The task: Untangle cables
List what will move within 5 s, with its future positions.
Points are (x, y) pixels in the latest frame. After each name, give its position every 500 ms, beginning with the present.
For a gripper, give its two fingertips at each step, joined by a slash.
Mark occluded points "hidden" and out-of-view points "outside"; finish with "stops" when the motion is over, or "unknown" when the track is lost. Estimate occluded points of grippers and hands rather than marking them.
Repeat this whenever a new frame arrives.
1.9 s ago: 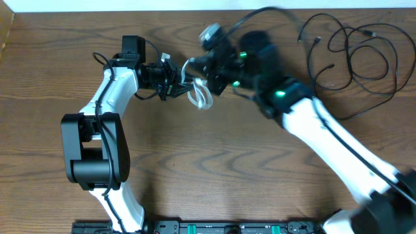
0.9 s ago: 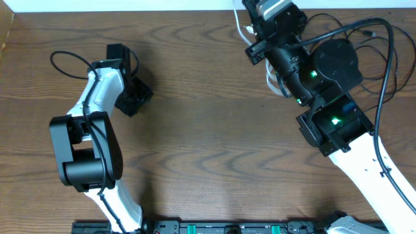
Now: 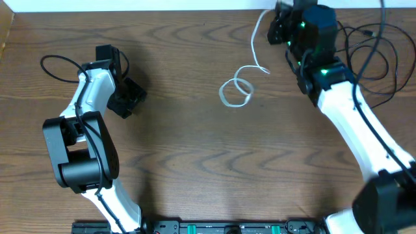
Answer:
white USB cable: (244, 75) (256, 81) (259, 84) (256, 86) (260, 88) (290, 94) (310, 98) (316, 101) (314, 100) (310, 97) (309, 97)
robot's right gripper: (279, 9)/(279, 9) (313, 40)/(314, 40) (306, 54)/(333, 60) (278, 62)/(278, 62) (251, 79)/(251, 79) (296, 84)/(296, 84) (326, 93)/(326, 93) (314, 87)/(317, 90) (277, 85)/(299, 90) (273, 83)/(298, 85) (274, 83)/(300, 85)

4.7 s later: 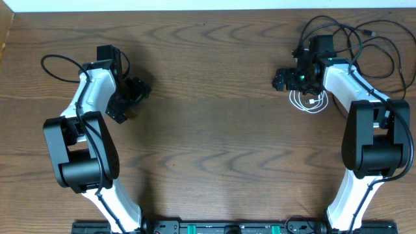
robot's right gripper: (274, 83)/(300, 85) (274, 83)/(300, 85) (275, 83)/(300, 85) (275, 83)/(300, 85) (275, 83)/(300, 85) (279, 69)/(306, 70) (305, 38)/(344, 33) (310, 46)/(350, 41) (320, 90)/(359, 86) (319, 123)/(357, 120) (319, 126)/(357, 122)

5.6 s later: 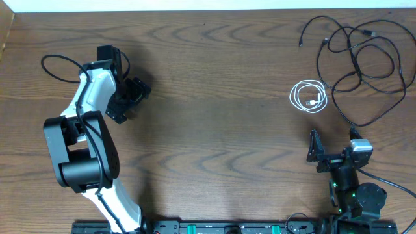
robot's right gripper: (314, 130)/(349, 128) (316, 130)/(352, 128) (317, 130)/(354, 128) (320, 129)/(358, 130) stops

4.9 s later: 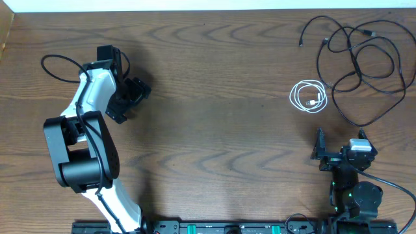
robot's left gripper: (128, 118)/(147, 97) (128, 118)/(147, 97) (126, 115)/(146, 94) (106, 91)/(127, 66) (98, 97)/(122, 71) (121, 102)/(143, 84) (128, 129)/(148, 113) (129, 146)/(150, 130) (127, 157)/(148, 140) (110, 139)/(136, 127) (117, 132)/(151, 131)

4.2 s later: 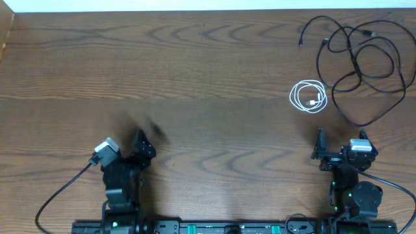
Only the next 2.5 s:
robot's left gripper: (119, 146)/(142, 132) (112, 136)/(143, 128) (117, 132)/(151, 131) stops

